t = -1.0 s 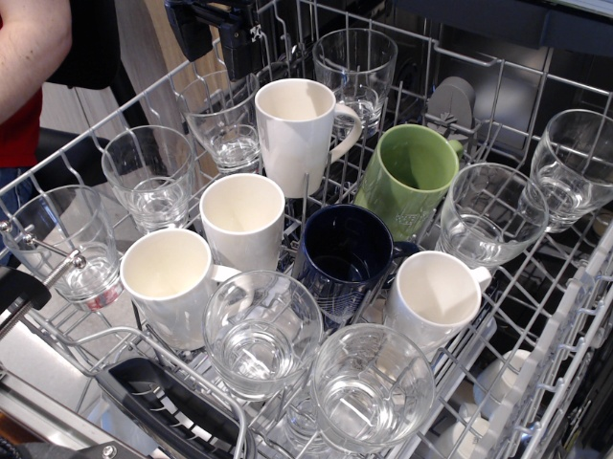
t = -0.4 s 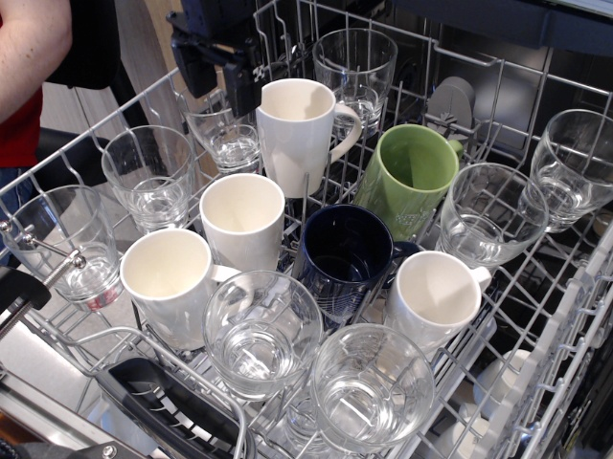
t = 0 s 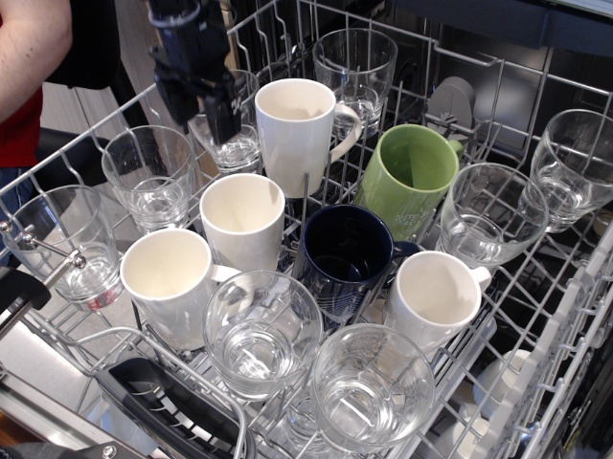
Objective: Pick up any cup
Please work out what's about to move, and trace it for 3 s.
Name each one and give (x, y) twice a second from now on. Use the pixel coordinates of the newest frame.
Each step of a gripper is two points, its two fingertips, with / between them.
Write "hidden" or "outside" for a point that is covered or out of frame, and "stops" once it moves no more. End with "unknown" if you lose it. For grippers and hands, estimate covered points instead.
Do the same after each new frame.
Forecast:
white ceramic mug: (243, 228) (243, 228) (243, 228) (243, 228) (245, 229) (237, 198) (229, 166)
black robot gripper: (183, 121)/(224, 142) (192, 157)/(231, 179) (191, 176)/(227, 199) (195, 196)/(219, 212) (202, 211)/(216, 221) (195, 176)/(208, 186) (189, 141)/(201, 150)

